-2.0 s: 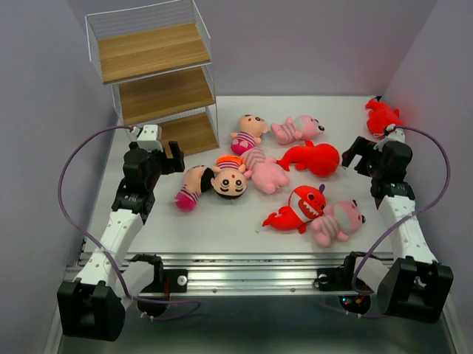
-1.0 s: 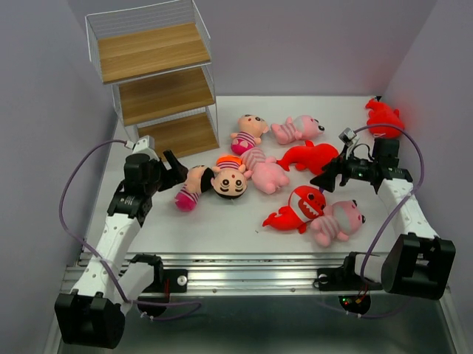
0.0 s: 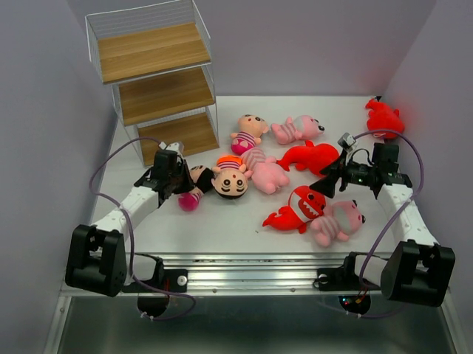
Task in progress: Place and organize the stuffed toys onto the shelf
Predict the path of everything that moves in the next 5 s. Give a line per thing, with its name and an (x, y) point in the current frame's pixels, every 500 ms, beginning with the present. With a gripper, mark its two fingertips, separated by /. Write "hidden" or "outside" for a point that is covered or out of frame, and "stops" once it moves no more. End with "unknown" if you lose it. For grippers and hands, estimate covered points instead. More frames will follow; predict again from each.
boy doll with pink shorts: (195, 187) (225, 169) (270, 160) (279, 160) (281, 166) (281, 172) (279, 190) stops
robot's left gripper: (194, 185)/(194, 185) (220, 170)/(220, 170) (267, 166)/(267, 166) (278, 163)/(278, 163) (283, 167)/(283, 167) (266, 169)/(286, 176) (251, 187)/(267, 195) (259, 202)/(270, 210) (266, 204)/(274, 210) (264, 202)/(273, 209) (264, 201)/(273, 208)
robot's right gripper: (309, 186)/(319, 172) (309, 164)/(316, 153) (287, 140)/(298, 143) (284, 139)/(296, 146) (285, 150)/(285, 150) (283, 157)/(283, 157) (283, 168)/(283, 168) stops

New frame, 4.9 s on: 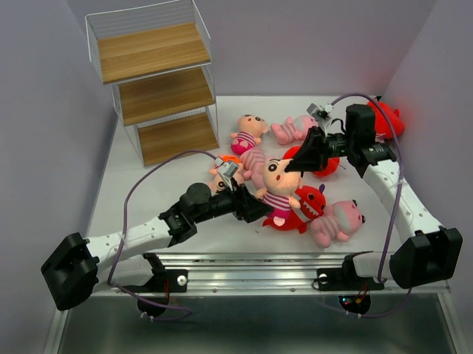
boy doll with pink shorts: (280, 189) (280, 190) (281, 190) (250, 174) (219, 158) (197, 149) (186, 148) (169, 149) (160, 147) (158, 143) (156, 142)
robot's left gripper: (263, 201)/(273, 208) (268, 202)/(275, 208) (272, 205)/(272, 205) (248, 201)/(248, 201) (206, 183)/(206, 183) (198, 166)/(198, 166) (182, 161)/(182, 161) (167, 164)/(167, 164) (162, 159)/(162, 159) (158, 156)/(158, 156) (157, 154)/(157, 154)
robot's right gripper: (284, 167)/(284, 167) (284, 167)/(284, 167) (284, 170)/(284, 169) (283, 172)/(286, 156) (288, 176)/(298, 163) (292, 182)/(302, 171) stops

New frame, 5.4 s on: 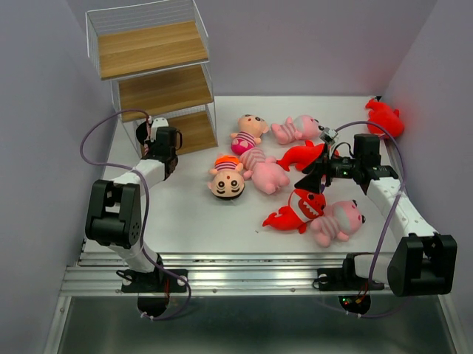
robot's left gripper: (156, 155)/(156, 155) (155, 156)/(159, 155) (149, 152)/(160, 149) (146, 153)/(161, 148) (138, 184)/(151, 171) (144, 185)/(153, 171) (143, 174)/(149, 164) (144, 166)/(144, 166) (143, 155)/(143, 155) (143, 150)/(143, 150) (144, 146)/(144, 146)

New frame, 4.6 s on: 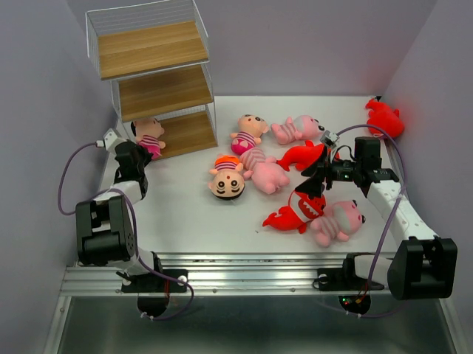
robot's left gripper: (143, 149)/(143, 149) (144, 146)/(144, 146) (143, 146)/(143, 146) (143, 147)/(146, 145) (142, 152)/(149, 145) (140, 156)/(153, 143) (140, 157)/(155, 142) (145, 155)/(162, 144) (208, 190)/(223, 183) (212, 196)/(227, 187) (223, 184)/(223, 184)
robot's right gripper: (295, 188)/(301, 173) (295, 188)/(301, 173) (295, 188)/(301, 173) (295, 188)/(301, 173) (295, 188)/(301, 173) (295, 188)/(301, 173) (295, 188)/(301, 173) (297, 197)/(299, 181) (298, 199)/(303, 184) stops

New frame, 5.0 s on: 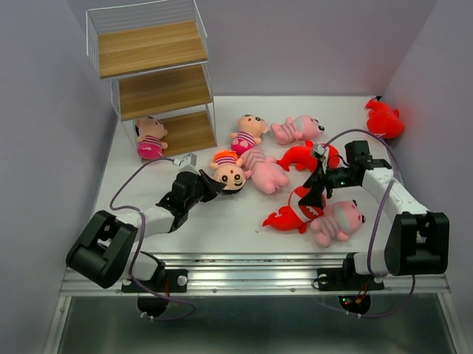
boy doll with orange shorts: (228, 173) (246, 176) (267, 190) (271, 191) (275, 190) (285, 157) (282, 141) (280, 140) (280, 140) (279, 139) (259, 139)
robot's left gripper: (223, 184)/(223, 184) (234, 183)/(234, 183) (253, 198)/(253, 198) (260, 197)/(260, 197) (260, 189)/(265, 193) (233, 159)/(250, 169) (251, 165)/(271, 174) (266, 158)/(287, 165) (269, 156)/(281, 158) (273, 156)/(273, 156) (256, 160)/(256, 160)
robot's right gripper: (298, 202)/(303, 186) (299, 204)/(297, 180) (270, 206)/(260, 177) (272, 207)/(265, 178) (268, 195)/(268, 195) (285, 155)/(286, 154) (286, 130)/(287, 132) (286, 132)/(287, 134) (288, 132)/(288, 134) (288, 131)/(288, 134) (288, 124)/(289, 141)

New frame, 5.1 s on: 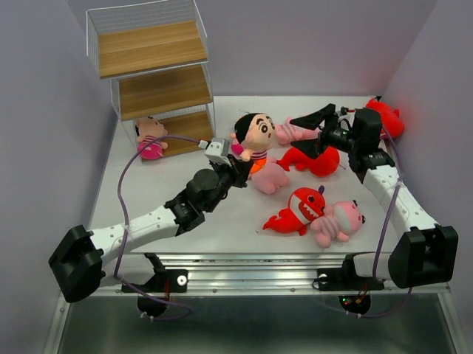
boy doll with orange shorts: (254, 139) (217, 141) (202, 156) (236, 178) (245, 186) (248, 187) (247, 182) (247, 180) (230, 171) (197, 162) (180, 153)
robot's left gripper: (251, 160)/(251, 160) (215, 162)/(215, 162) (200, 174)/(200, 174) (225, 195)/(225, 195) (236, 201)/(236, 201) (225, 190)/(238, 195) (222, 187)/(238, 192) (229, 189)/(237, 191) (224, 185)/(225, 185) (188, 179)/(190, 178) (175, 166)/(177, 166)
robot's right gripper: (290, 121)/(291, 142) (291, 130)/(296, 137) (288, 169)/(294, 160) (260, 187)/(262, 163) (245, 181)/(247, 165) (248, 175)/(249, 174) (248, 168)/(249, 167) (248, 168)/(248, 167) (251, 168)/(262, 152) (274, 176)/(283, 162) (279, 185)/(285, 171)

